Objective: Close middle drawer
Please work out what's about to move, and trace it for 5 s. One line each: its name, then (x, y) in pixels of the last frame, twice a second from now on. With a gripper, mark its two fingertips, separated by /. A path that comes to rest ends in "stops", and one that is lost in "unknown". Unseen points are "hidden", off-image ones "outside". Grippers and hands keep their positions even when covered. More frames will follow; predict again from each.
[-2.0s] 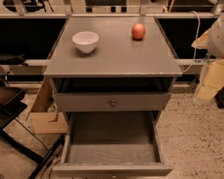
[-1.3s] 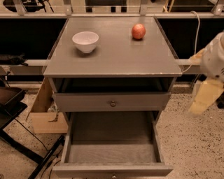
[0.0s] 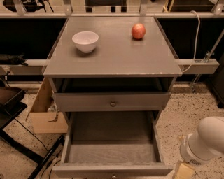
gray wooden drawer with knob: (113, 143) (113, 143) (113, 143) (113, 143) (113, 143) (113, 143) (113, 143) (113, 142) (113, 140) (113, 138) (113, 135)
robot gripper: (180, 138)/(176, 178) (177, 144)/(174, 178) (172, 159)/(169, 178) (169, 178)/(165, 178) outside outside (145, 178)/(145, 178) (145, 176)/(144, 178) (144, 174)/(144, 177) (144, 171)/(144, 173) (145, 166)/(145, 168)

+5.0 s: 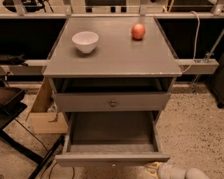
gray wooden drawer with knob: (113, 135) (113, 133) (113, 131) (113, 129) (113, 126) (113, 121) (113, 116) (113, 114) (113, 112) (113, 111) (113, 110)
robot gripper: (145, 166)/(145, 168) (142, 165)/(142, 168) (140, 164)/(140, 167) (137, 160)/(137, 163) (134, 156)/(135, 159) (133, 150)/(133, 153) (131, 145)/(131, 148) (128, 136)/(128, 139) (128, 134)/(127, 139) (128, 132)/(126, 144) (130, 130)/(126, 147)

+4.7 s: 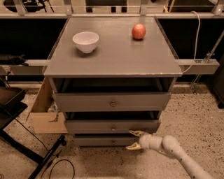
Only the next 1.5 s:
robot gripper: (129, 131)/(126, 148) (130, 129)/(126, 147) (129, 134)/(128, 144) (135, 144)/(135, 149)

